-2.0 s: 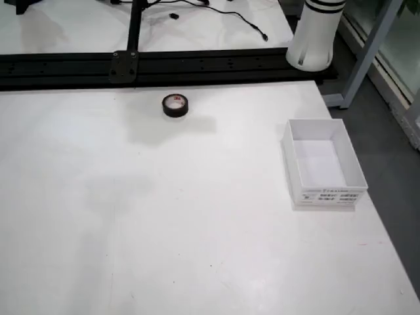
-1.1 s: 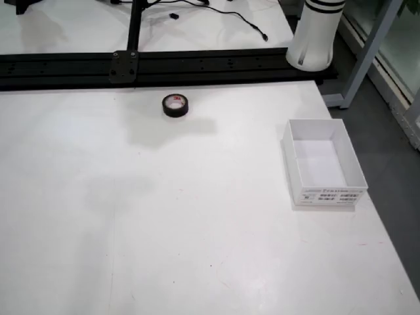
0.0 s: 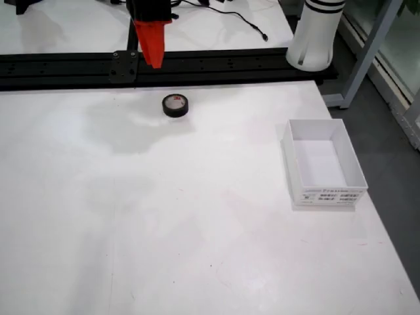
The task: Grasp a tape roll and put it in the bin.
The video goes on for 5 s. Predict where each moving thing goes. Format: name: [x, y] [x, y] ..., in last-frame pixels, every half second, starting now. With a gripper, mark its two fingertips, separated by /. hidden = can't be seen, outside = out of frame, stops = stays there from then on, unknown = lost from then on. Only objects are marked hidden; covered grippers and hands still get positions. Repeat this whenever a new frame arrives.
black tape roll: [175, 106] [175, 106] [175, 106] [175, 106] [175, 106] [177, 108] [178, 110] [179, 111] [186, 106] [217, 94] [258, 109]
red two-finger gripper: [150, 63]/[157, 67] [168, 66]/[177, 72] [170, 77]/[179, 84] [172, 87]/[181, 94] [175, 95]/[183, 102] [178, 103]/[184, 108] [181, 110]/[185, 114] [183, 115]/[186, 119] [189, 108]/[193, 111] [222, 93]/[228, 96] [263, 109]/[271, 111]

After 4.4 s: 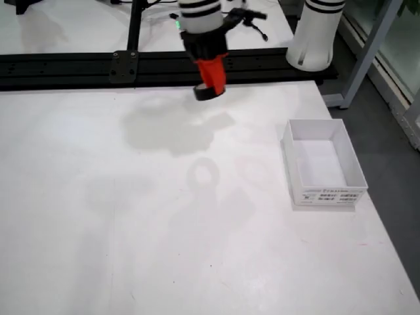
black tape roll: [209, 91] [250, 106] [290, 122] [331, 137] [330, 158] [330, 180] [329, 184] stops
red two-finger gripper: [214, 90]/[220, 93] [255, 105]/[263, 108] [296, 121]/[306, 124] [337, 136]/[348, 140] [329, 145]/[337, 147] [321, 154]/[325, 154] [302, 106]/[306, 106] [240, 39]/[243, 40] outside outside outside

